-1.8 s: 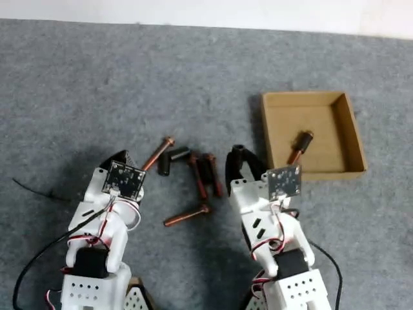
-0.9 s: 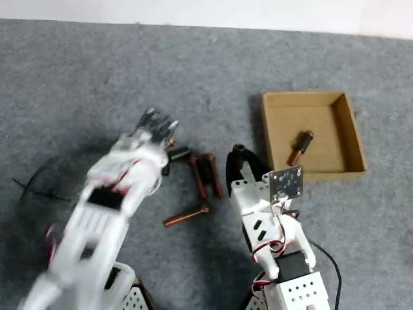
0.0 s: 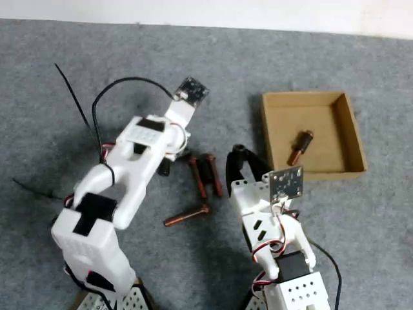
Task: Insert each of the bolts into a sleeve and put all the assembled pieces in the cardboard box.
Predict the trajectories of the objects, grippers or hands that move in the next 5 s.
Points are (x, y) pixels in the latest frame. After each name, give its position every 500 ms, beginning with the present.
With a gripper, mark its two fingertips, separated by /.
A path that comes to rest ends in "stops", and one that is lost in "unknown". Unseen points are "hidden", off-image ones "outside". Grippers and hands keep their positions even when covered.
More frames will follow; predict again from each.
black sleeve: (237, 156) (237, 156) (237, 156) (237, 156) (237, 156) (237, 156) (237, 156) (237, 156) (232, 158) (222, 161) (213, 165)
black sleeve: (164, 164) (162, 166) (161, 168) (160, 169) (160, 170) (156, 172) stops
left gripper: (153, 145)/(170, 158) (150, 145)/(170, 159) (150, 145)/(169, 159) (150, 145)/(168, 160) (150, 146)/(168, 161) (144, 146)/(161, 161) (145, 143)/(160, 157) (150, 143)/(160, 153) (150, 143)/(157, 150) (145, 142)/(153, 147) (141, 141)/(149, 143)
right gripper: (232, 152)/(245, 149) (232, 152)/(245, 149) (232, 152)/(245, 149) (232, 152)/(245, 149) (232, 152)/(245, 149) (232, 152)/(245, 149) (232, 152)/(245, 149) (232, 152)/(245, 149) (226, 155)/(239, 151) (216, 159)/(229, 153) (206, 163)/(219, 155)

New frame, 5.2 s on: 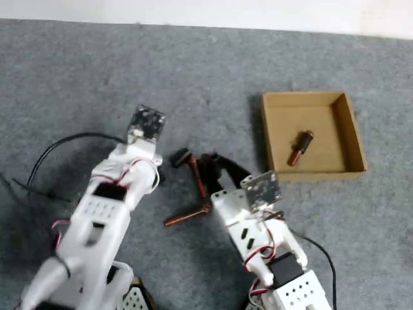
copper bolt: hidden hidden (165, 136) (178, 147) (195, 160) (203, 175) (204, 178) (222, 169) (249, 153) (276, 137) (290, 140)
black sleeve: (209, 166) (206, 170) (204, 175) (203, 176) (203, 176) (203, 177) (203, 177) (221, 167) (249, 151) (276, 135) (292, 135)
left gripper: (139, 140)/(147, 142) (148, 136)/(157, 136) (156, 132)/(167, 130) (171, 142)/(182, 141) (187, 156)/(198, 156) (184, 165)/(216, 171) (144, 152)/(176, 142) (122, 146)/(146, 131) (109, 141)/(124, 133) (96, 137)/(102, 135) (94, 136)/(98, 136)
right gripper: (202, 164)/(215, 156) (199, 169)/(211, 161) (196, 173)/(208, 166) (195, 175)/(207, 167) (195, 175)/(207, 167) (195, 176)/(207, 168) (194, 176)/(207, 168) (213, 166)/(227, 159) (240, 150)/(254, 145) (268, 135)/(282, 131) (285, 132)/(298, 136)

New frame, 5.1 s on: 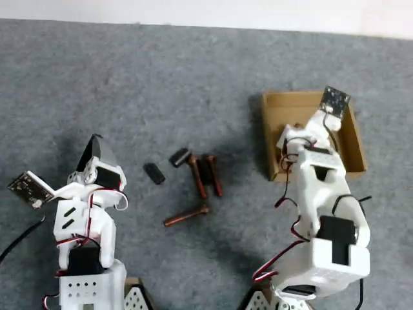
copper bolt: (197, 176) (197, 176) hidden hidden hidden hidden hidden hidden hidden (198, 183) (199, 185)
left gripper: (94, 136)/(98, 136) (94, 136)/(98, 136) (92, 136)/(97, 136) (91, 136)/(95, 136) (89, 136)/(94, 136) (89, 136)/(94, 136) (88, 136)/(93, 136) (88, 136)/(92, 136) (78, 137)/(83, 137) stops
right gripper: (288, 132)/(301, 138) (285, 135)/(303, 138) (251, 142)/(271, 144) (209, 151)/(230, 151) (166, 160)/(190, 159) (165, 158)/(189, 158) (166, 160)/(190, 159) (165, 161)/(188, 159) (163, 157)/(186, 158) (172, 154)/(190, 158) (185, 154)/(196, 158)

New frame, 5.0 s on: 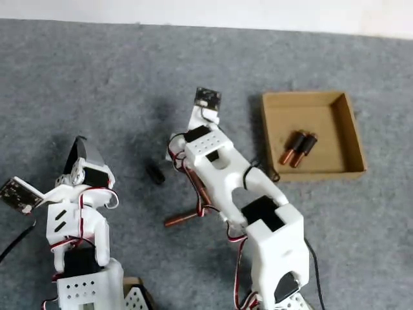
left gripper: (78, 137)/(83, 137) (85, 137)/(90, 137) (99, 140)/(104, 140) (121, 150)/(127, 149) (144, 159)/(150, 158) (161, 169)/(168, 167) (174, 178)/(184, 176) (183, 185)/(197, 181) (186, 186)/(205, 181) (188, 187)/(213, 181) (189, 187)/(218, 181)
right gripper: (185, 154)/(196, 158) (202, 141)/(214, 144) (219, 136)/(232, 137) (237, 142)/(250, 142) (255, 148)/(268, 147) (262, 150)/(276, 148) stops

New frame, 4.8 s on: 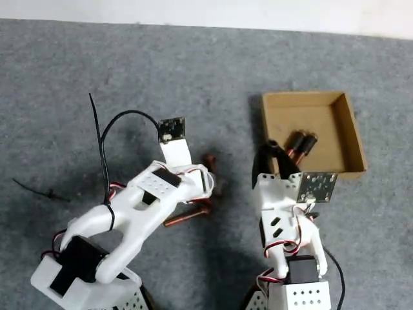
copper bolt: (200, 185) (199, 186) (199, 186) (197, 187) (194, 187) (194, 187) (193, 187) (193, 187) (187, 189) (175, 184) (168, 171)
copper bolt: (187, 216) (187, 216) (187, 216) (187, 216) (187, 216) (187, 216) (187, 216) (187, 216) (170, 228) (163, 232) (163, 232)
black sleeve: (269, 152) (269, 152) (269, 152) (269, 152) (269, 152) (269, 152) (269, 152) (269, 152) (269, 152) (266, 152) (245, 161)
left gripper: (190, 188)/(218, 181) (189, 187)/(218, 180) (189, 186)/(218, 179) (186, 185)/(210, 179) (181, 182)/(200, 177) (177, 178)/(194, 173) (176, 180)/(195, 173) (176, 181)/(195, 171) (178, 180)/(190, 176) (167, 175)/(176, 172) (157, 162)/(166, 158)
right gripper: (263, 149)/(277, 147) (263, 149)/(277, 147) (263, 149)/(277, 147) (263, 149)/(277, 147) (263, 149)/(277, 147) (263, 149)/(277, 147) (263, 149)/(277, 147) (263, 149)/(277, 147) (263, 149)/(277, 147) (259, 149)/(273, 146) (238, 159)/(251, 154)

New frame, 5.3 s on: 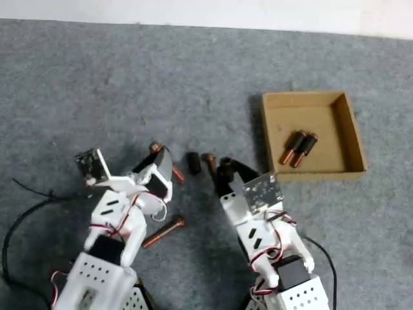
copper bolt: (167, 162) (163, 147) (177, 154) (177, 154) (177, 153) (178, 151) (180, 151) (185, 157) (186, 159) (181, 154) (187, 158)
black sleeve: (226, 170) (209, 179) (205, 181) stops
left gripper: (156, 152)/(165, 147) (150, 139)/(160, 133) (164, 145)/(175, 139) (164, 145)/(175, 139) (164, 144)/(175, 138) (163, 142)/(175, 136) (165, 143)/(177, 137) (171, 147)/(182, 141) (174, 149)/(185, 143) (167, 143)/(178, 137) (174, 146)/(185, 140)
right gripper: (219, 169)/(232, 161) (201, 178)/(213, 169) (197, 181)/(209, 172) stops

